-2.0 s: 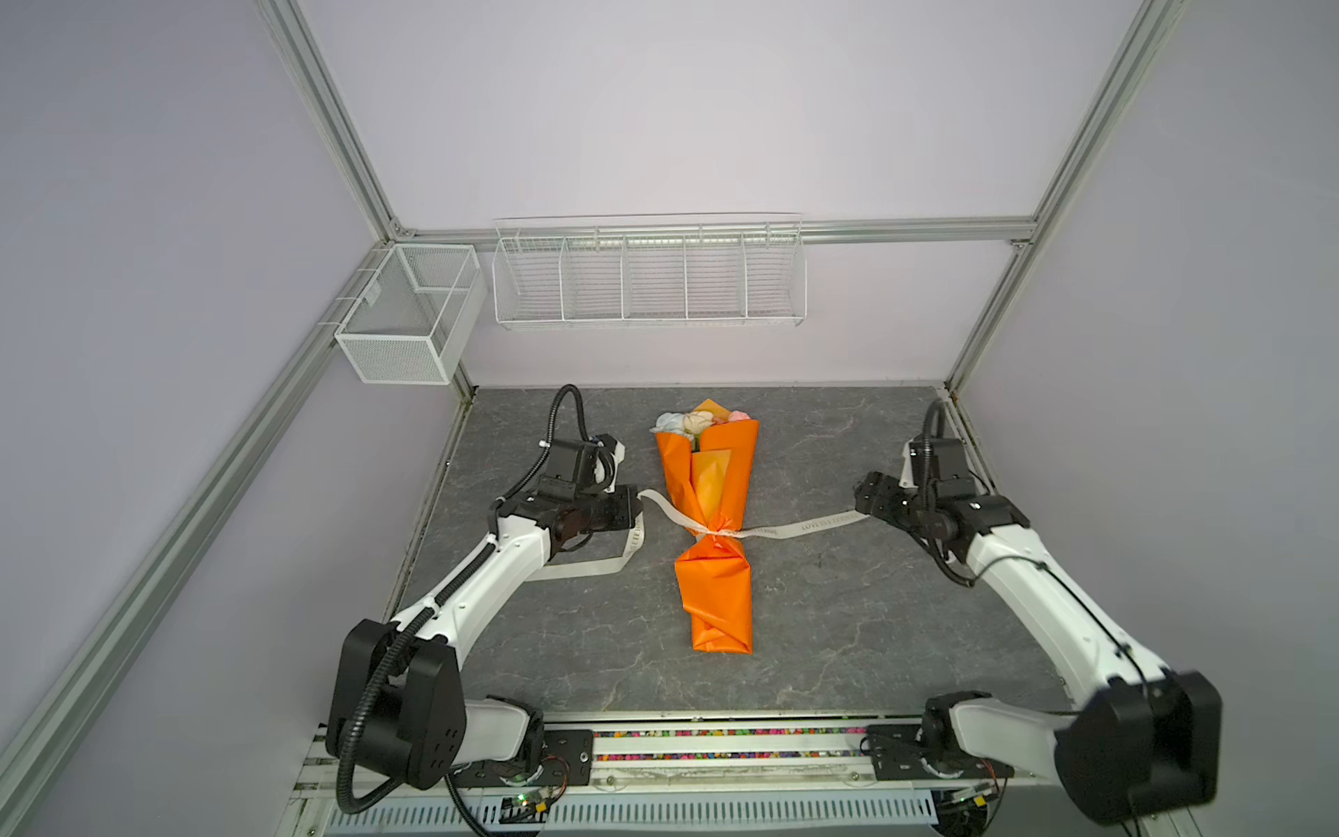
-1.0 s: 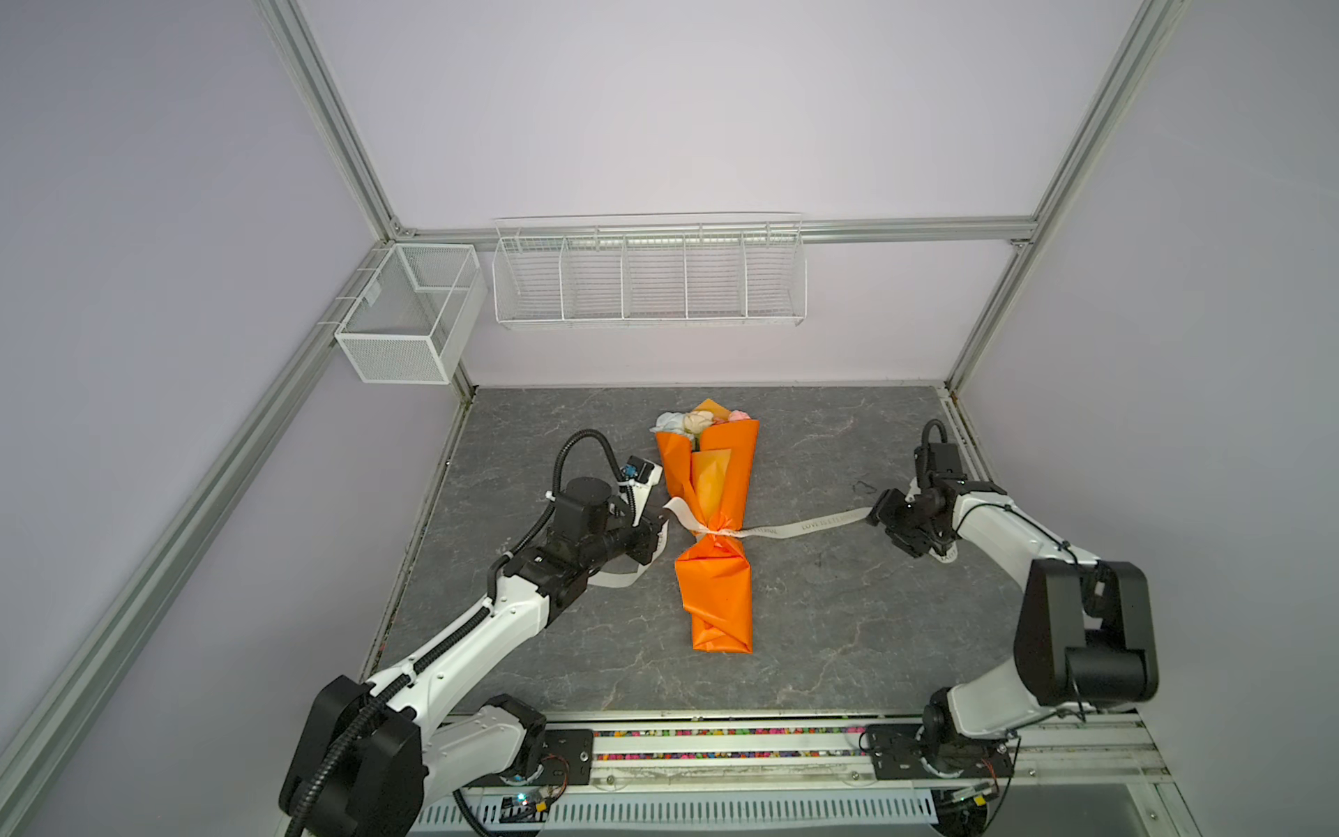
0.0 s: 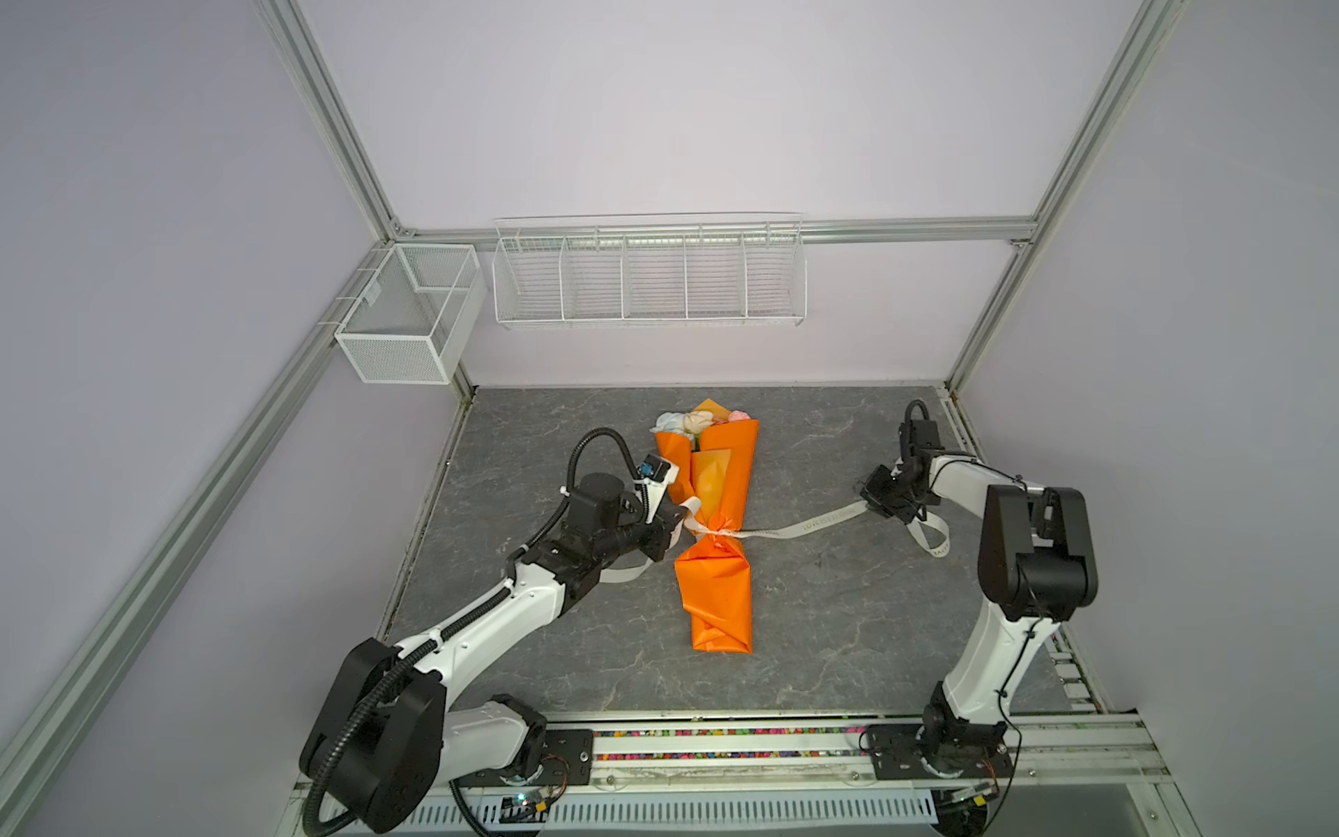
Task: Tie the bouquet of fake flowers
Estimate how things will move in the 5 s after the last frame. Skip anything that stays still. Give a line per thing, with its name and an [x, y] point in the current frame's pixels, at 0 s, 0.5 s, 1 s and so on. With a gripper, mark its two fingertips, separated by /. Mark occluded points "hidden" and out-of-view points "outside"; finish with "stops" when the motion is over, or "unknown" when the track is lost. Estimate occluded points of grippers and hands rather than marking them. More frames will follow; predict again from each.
cream ribbon: [757, 534] [746, 527] [715, 518] [697, 516] [695, 518] [684, 516] [675, 515] [672, 515] [666, 519] [658, 527] [652, 534]
robot's left gripper: [684, 510]/[685, 511] [694, 509]/[694, 509] [693, 526]/[694, 526] [688, 533]/[689, 534] [689, 530]/[689, 530] [692, 525]/[693, 525] [694, 524]/[695, 524] [695, 525]/[696, 525] [657, 508]/[686, 527] [611, 523]/[637, 514] [621, 537]/[642, 529]
robot's right gripper: [867, 505]/[868, 506] [838, 441]/[839, 441] [667, 465]/[668, 465] [629, 485]/[635, 482] [732, 464]/[757, 465] [722, 518]/[743, 537] [692, 503]/[709, 532] [694, 509]/[699, 519] [702, 520]/[704, 521] stops

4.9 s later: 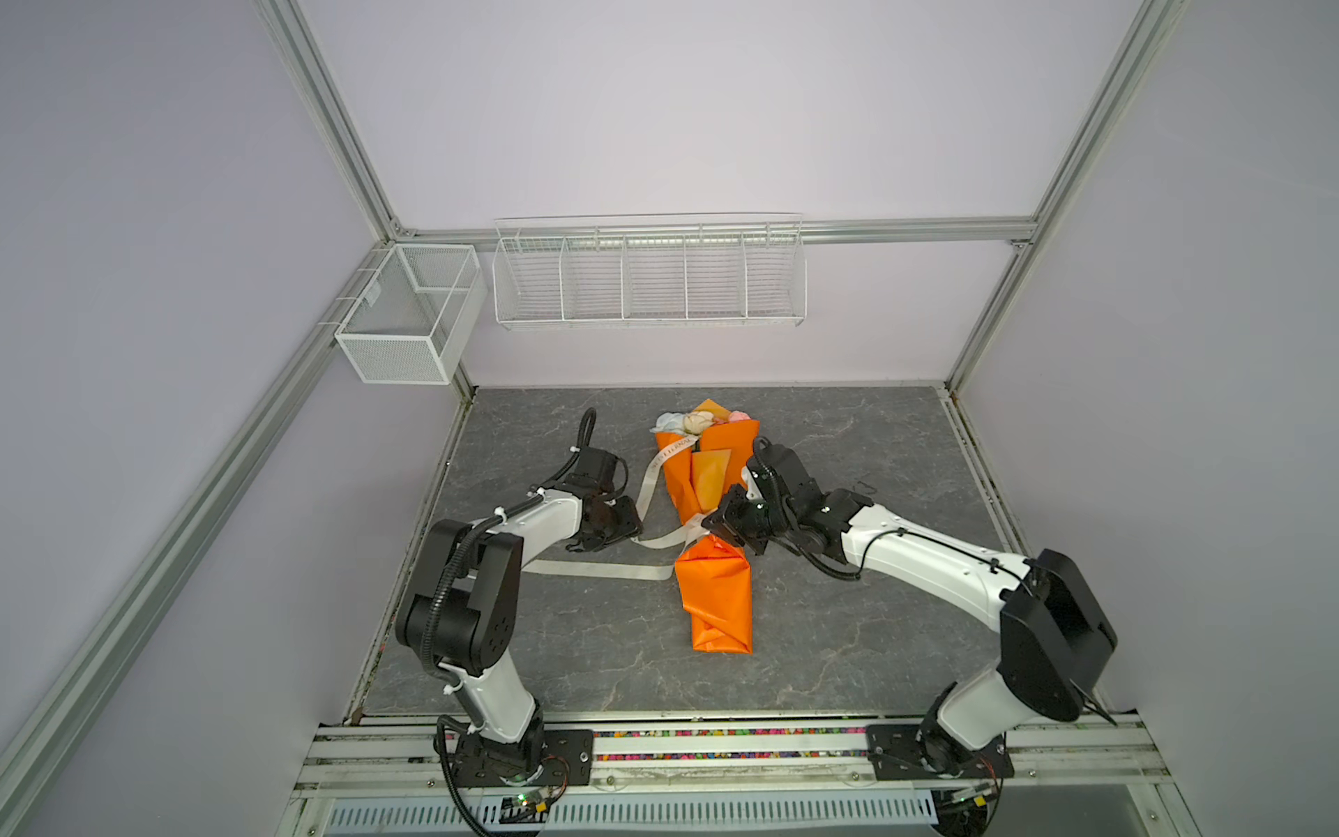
cream ribbon: [651, 534] [659, 534] [667, 534] [677, 536] [690, 544] stops
robot's left gripper: [618, 537]/[641, 528] [634, 532]/[639, 530] [632, 504]/[633, 503] [700, 538]/[705, 540] [749, 581]/[756, 592] [709, 532]/[724, 546] [689, 524]/[711, 536] [702, 504]/[722, 516] [714, 514]/[714, 514] stops
robot's right gripper: [702, 523]/[703, 524] [701, 519]/[702, 521] [703, 512]/[705, 513] [705, 499]/[707, 500] [710, 498]/[711, 499] [712, 498]/[713, 499] [710, 499]/[711, 501] [708, 501]/[710, 502] [707, 498]/[711, 502] [736, 523]/[758, 533] [730, 559]/[737, 560]

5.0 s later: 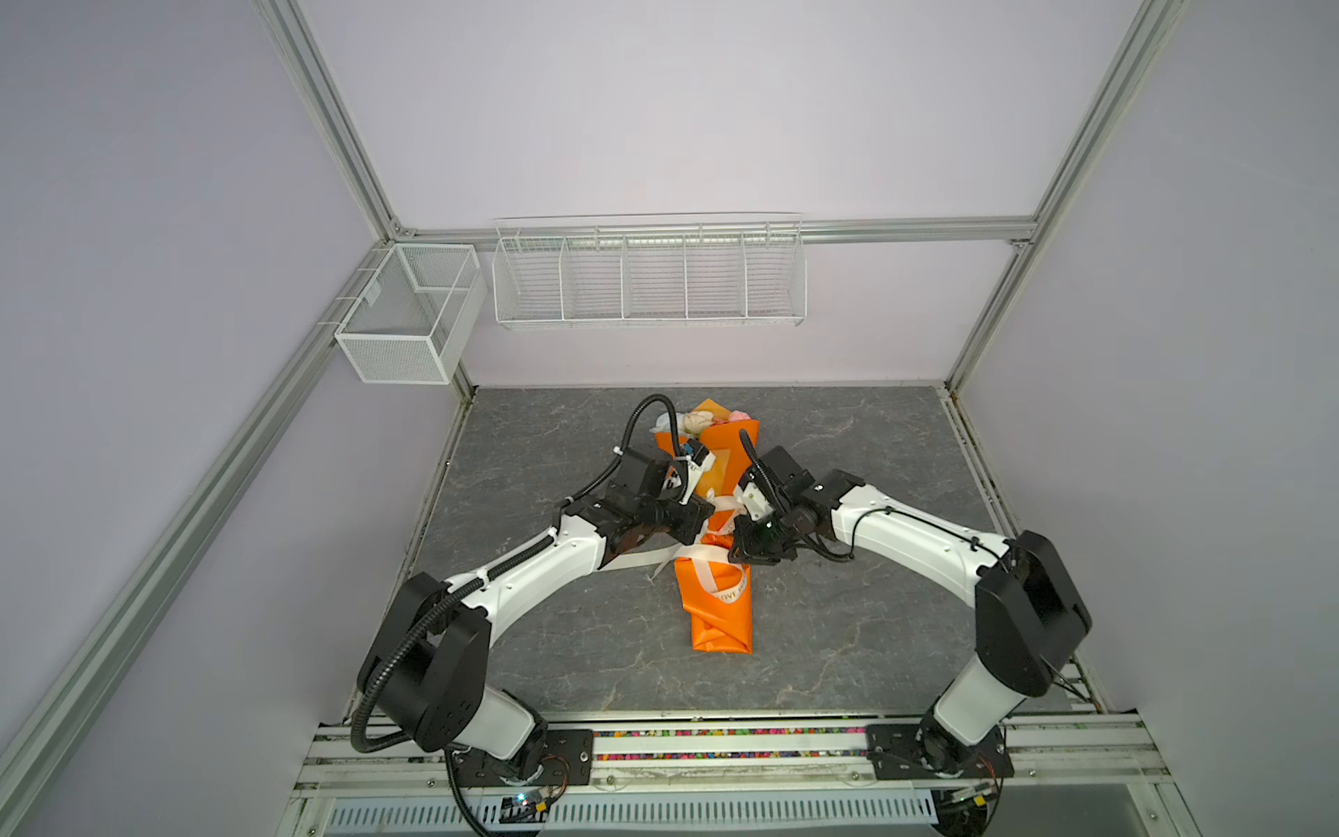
cream ribbon: [695, 552] [716, 540] [739, 550] [730, 549] [724, 548] [726, 548] [724, 548] [730, 550] [751, 557] [742, 552] [737, 550]
robot's right gripper: [730, 559]/[737, 560] [797, 530]/[799, 531] [861, 551]/[870, 555] [828, 545]/[848, 552] [788, 552]/[810, 550] [785, 537]/[807, 532] [790, 545]/[810, 534] [824, 532]/[825, 532] [880, 556]/[899, 571] [765, 520]/[787, 520] [719, 552]/[737, 536]

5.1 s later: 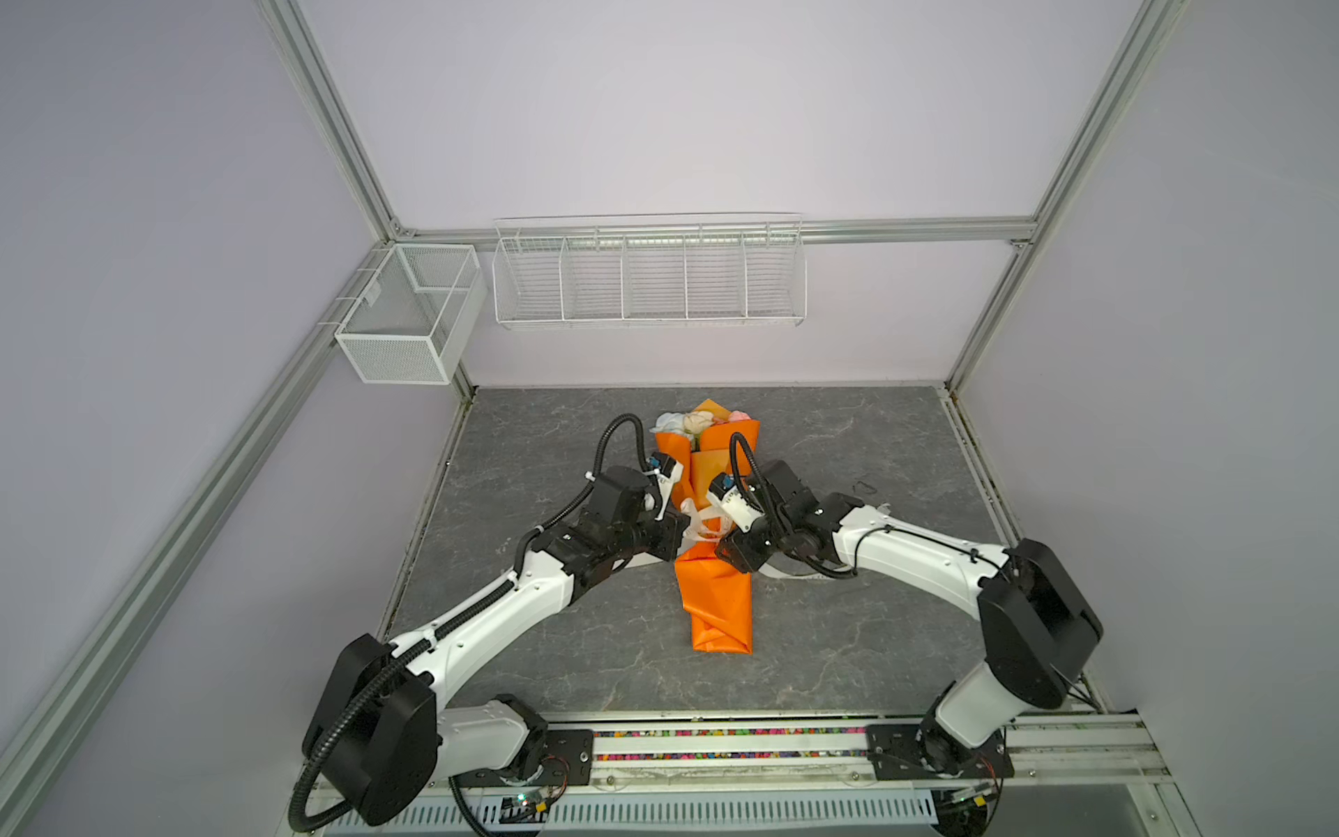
robot's left gripper: [687, 520]/[688, 520] [685, 522]/[686, 522] [677, 519]/[677, 519] [672, 529]/[673, 529] [671, 530]/[672, 530] [665, 535]/[666, 536] [664, 539]/[665, 539] [668, 541]/[669, 541] [668, 541]/[669, 541] [657, 546]/[658, 546] [643, 566]/[644, 566]
robot's right gripper: [717, 553]/[735, 536] [721, 540]/[726, 534] [727, 538]/[731, 535] [722, 581]/[735, 573] [730, 588]/[738, 583] [732, 582]/[733, 582] [730, 585]/[733, 583] [719, 592]/[729, 585] [723, 592]/[727, 588] [732, 562]/[733, 561] [726, 550]/[728, 550]

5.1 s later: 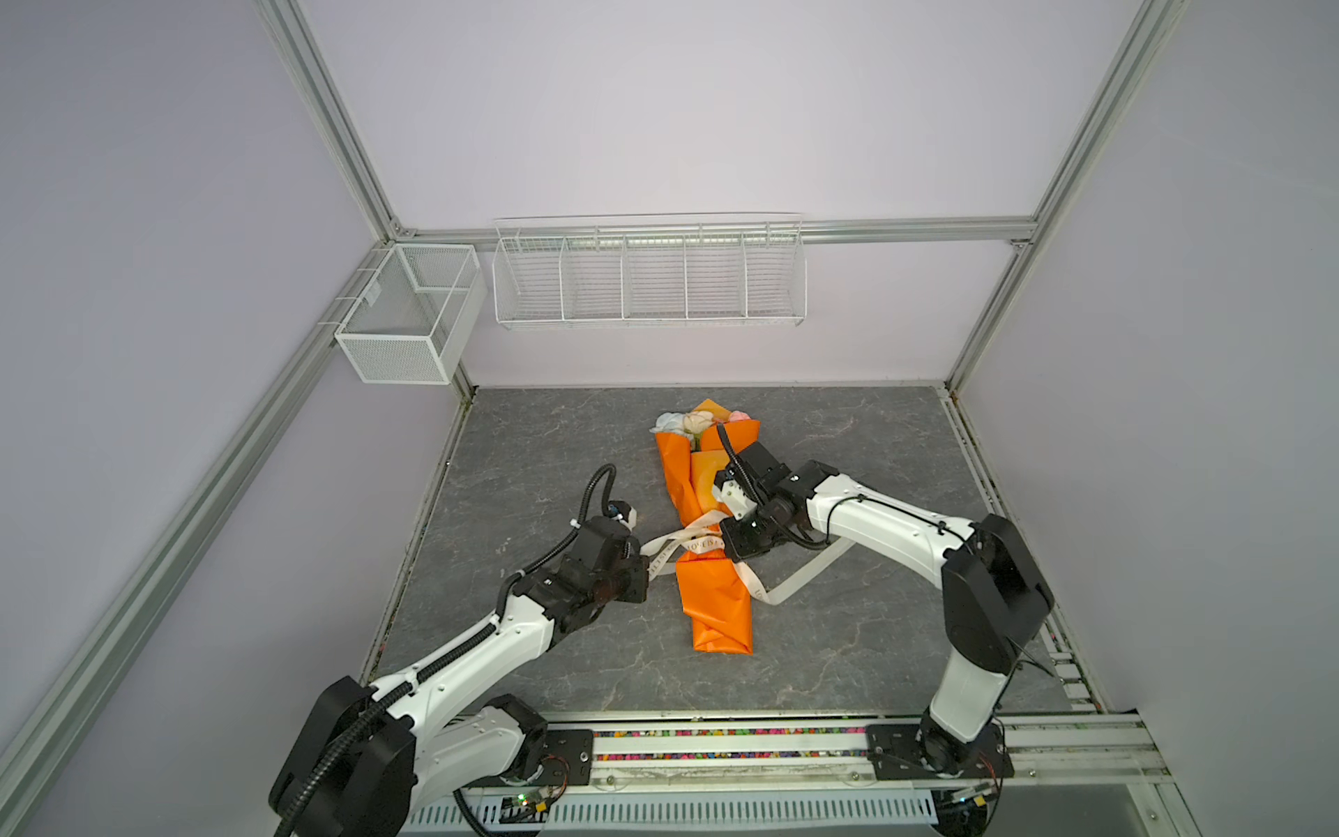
cream ribbon: [732, 561] [731, 561] [723, 559] [712, 557] stops
robot's left gripper: [640, 567]/[641, 567] [621, 537]/[652, 541] [660, 515]/[684, 522] [705, 508]/[724, 519] [706, 521]/[722, 533] [705, 512]/[722, 526] [714, 522]/[714, 523] stops
robot's right gripper: [726, 554]/[728, 554] [725, 558]/[729, 558] [727, 561]/[731, 561] [723, 563]/[728, 562] [723, 563]/[728, 563] [722, 563]/[728, 562] [722, 564]/[729, 563] [717, 572]/[731, 568] [724, 587]/[740, 577] [733, 573]/[735, 572] [723, 554]/[724, 553]

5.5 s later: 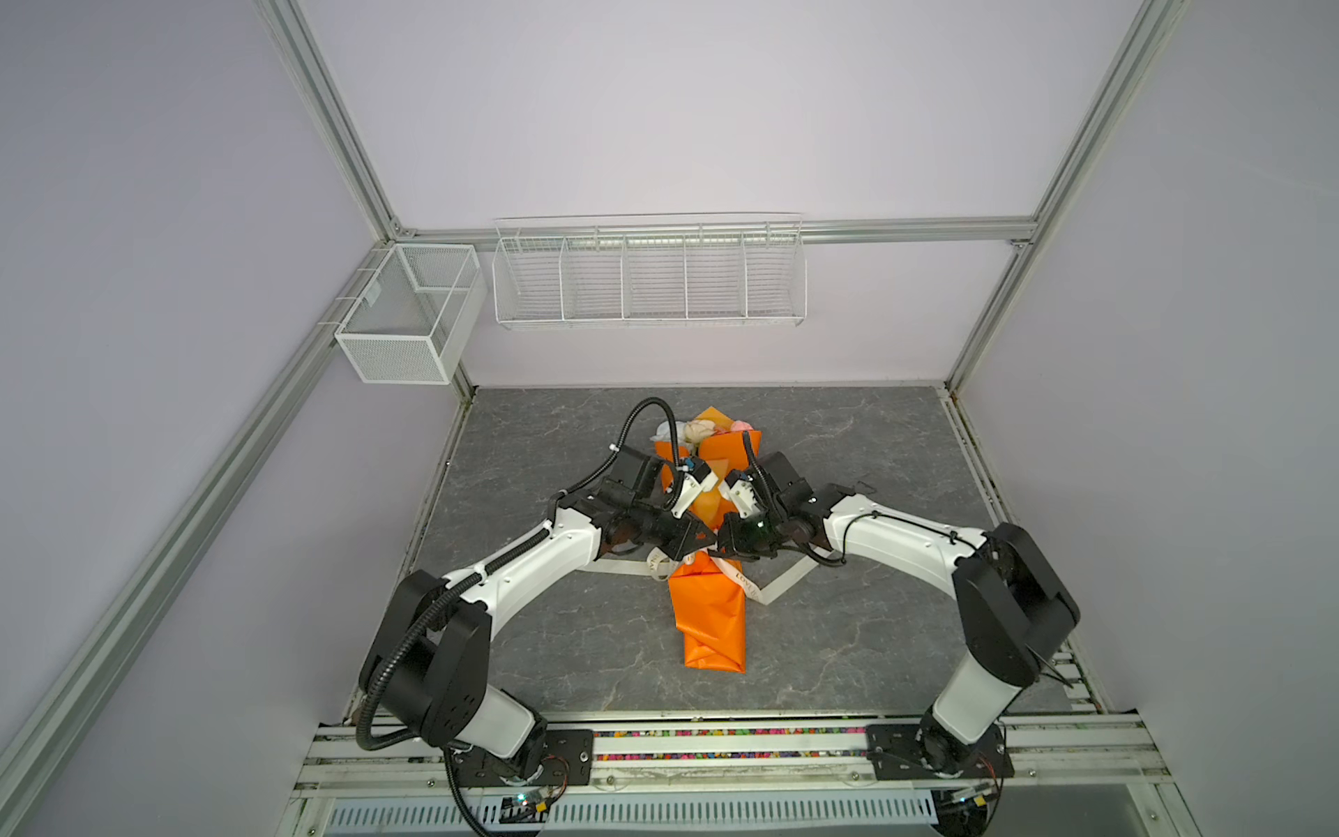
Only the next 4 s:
cream ribbon: [716, 565] [721, 570] [720, 571] [720, 571] [715, 579] [717, 589] [729, 596] stops
robot's left gripper: [714, 539]/[714, 539] [709, 548]/[710, 549] [710, 547]/[711, 547] [710, 547]/[711, 548] [702, 543]/[711, 549] [696, 536]/[709, 549] [702, 556]/[713, 595] stops

